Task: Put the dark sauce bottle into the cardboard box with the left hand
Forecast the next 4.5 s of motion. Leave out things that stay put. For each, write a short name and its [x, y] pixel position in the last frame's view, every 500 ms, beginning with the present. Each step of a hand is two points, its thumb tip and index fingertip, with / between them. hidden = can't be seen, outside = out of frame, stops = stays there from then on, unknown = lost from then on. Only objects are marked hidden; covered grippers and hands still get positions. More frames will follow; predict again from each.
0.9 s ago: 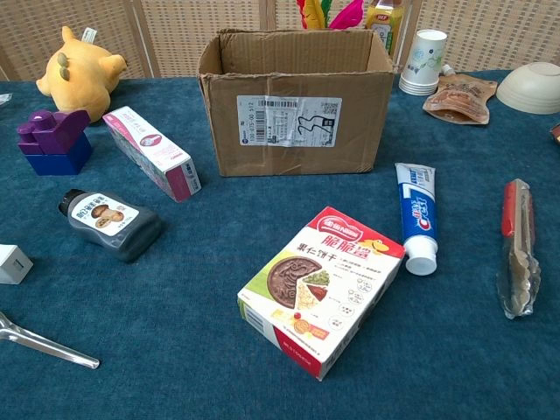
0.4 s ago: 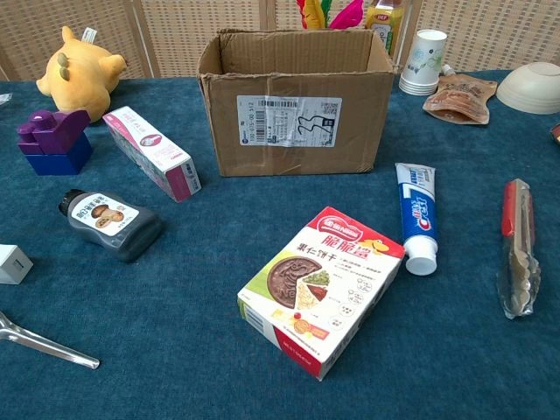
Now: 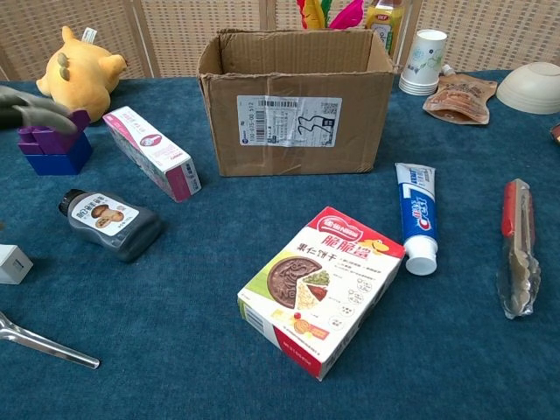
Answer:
dark sauce bottle: [112, 224] [112, 224] [107, 228] [109, 186] [123, 52] hidden [261, 42] hidden hidden hidden
left robot hand: [2, 226]/[75, 130] [58, 269]/[128, 181] [84, 262]/[130, 196] [101, 219]/[135, 158] [134, 86]/[155, 18] [207, 6]/[223, 0] [252, 46]/[278, 0] [249, 26]/[280, 0] outside outside

